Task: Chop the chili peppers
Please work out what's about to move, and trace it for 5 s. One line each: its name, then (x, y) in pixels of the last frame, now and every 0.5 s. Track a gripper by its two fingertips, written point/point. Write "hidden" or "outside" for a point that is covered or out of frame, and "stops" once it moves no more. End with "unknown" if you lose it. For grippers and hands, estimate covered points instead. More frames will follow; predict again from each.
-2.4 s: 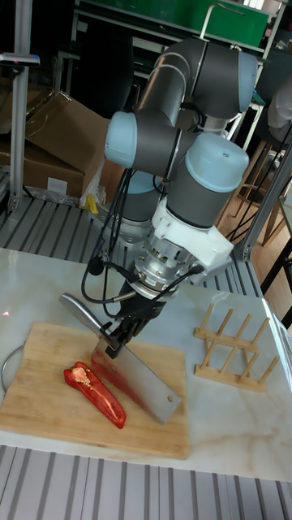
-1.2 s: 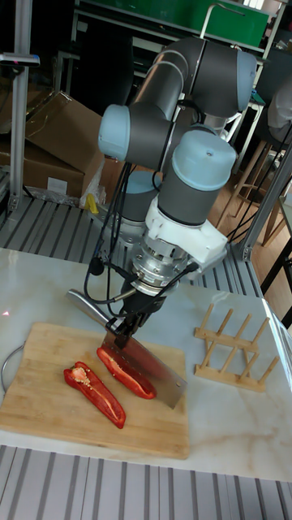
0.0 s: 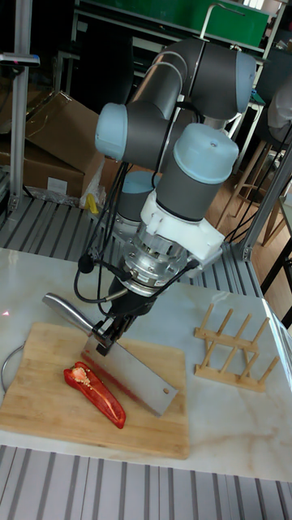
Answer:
steel cleaver: (117, 360) (118, 363) (119, 365) (123, 365) (126, 366) (123, 367) (126, 367) (130, 366) (136, 363) (143, 359) (147, 356)
hollow red pepper half: hidden hidden hidden hidden (127, 375) hidden hidden hidden hidden hidden (144, 365)
black two-finger gripper: (101, 354)/(104, 351) (102, 356)/(105, 353) (104, 358)/(107, 356) (108, 359)/(111, 356) (112, 359)/(115, 356) (108, 360)/(111, 357) (111, 359)/(114, 357) (115, 359)/(118, 356) (121, 356)/(124, 353) (128, 353)/(131, 350) (133, 350)/(135, 347)

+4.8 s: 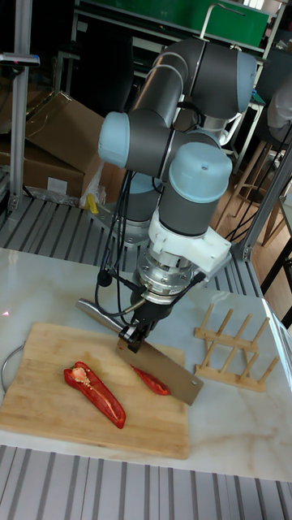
steel cleaver: (147, 356) (149, 356) (148, 359) (138, 378) (129, 395) (123, 403) (118, 411) (121, 418) (122, 421) stops
hollow red pepper half: (143, 366) (146, 363) (149, 361) stops
black two-finger gripper: (132, 350)/(135, 348) (133, 349)/(136, 347) (133, 351)/(136, 349) (125, 364)/(129, 362) (119, 375)/(123, 375) (118, 383)/(122, 383) (116, 391)/(120, 392) (120, 397)/(124, 398) (121, 400)/(126, 401) stops

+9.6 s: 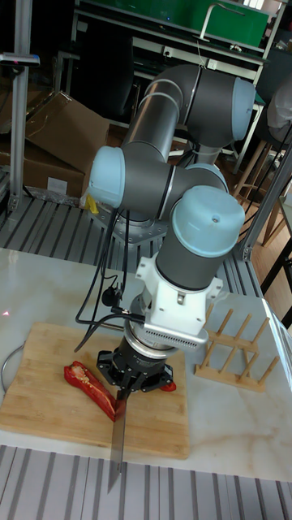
steel cleaver: (120, 420) (120, 419) (120, 418) (120, 417) (120, 418) (122, 423) (124, 428) (127, 423) (129, 416) (132, 409) (126, 406)
red pepper half with seed core: (95, 391) (94, 391) (94, 390) (94, 390) (94, 390) (94, 395) (94, 399) (92, 400) (91, 400) stops
black two-finger gripper: (118, 399)/(123, 400) (118, 399)/(122, 400) (118, 398)/(122, 399) (117, 396)/(122, 397) (118, 397)/(122, 398) (120, 401)/(124, 402) (122, 406)/(126, 407) (123, 401)/(128, 402) (125, 394)/(129, 395) (126, 387)/(131, 388) (121, 385)/(126, 386)

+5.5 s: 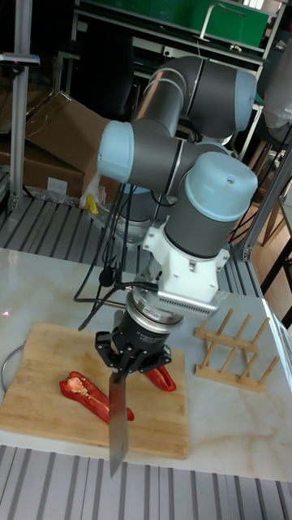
steel cleaver: (118, 403) (116, 407) (115, 411) (116, 411) (116, 410) (117, 410) (116, 411) (115, 413) (119, 419) (124, 426) (129, 432)
black two-finger gripper: (115, 382)/(120, 383) (115, 387)/(120, 388) (116, 392)/(120, 393) (115, 391)/(119, 392) (113, 390)/(118, 390) (112, 388)/(116, 389) (115, 391)/(120, 392) (119, 394)/(124, 396) (123, 400)/(128, 402) (128, 407)/(132, 409) (132, 414)/(136, 416)

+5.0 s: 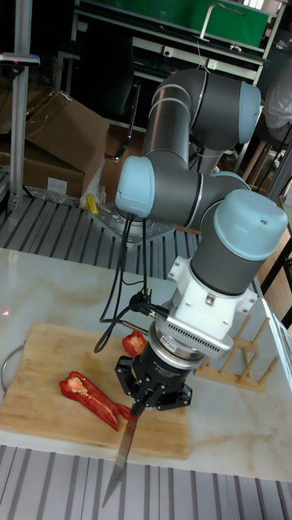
steel cleaver: (129, 432) (138, 433) (146, 434) (136, 431) (124, 426) (112, 422) (111, 421) (113, 421) stops
small red pepper tip: (125, 413) (134, 416) (144, 419) stops
black two-finger gripper: (132, 414)/(136, 416) (139, 415)/(144, 417) (146, 416)/(151, 418) (138, 413)/(142, 414) (127, 409)/(131, 411) (116, 405)/(120, 407) (115, 403)/(119, 405) (116, 403)/(120, 404) (116, 402)/(121, 404) stops

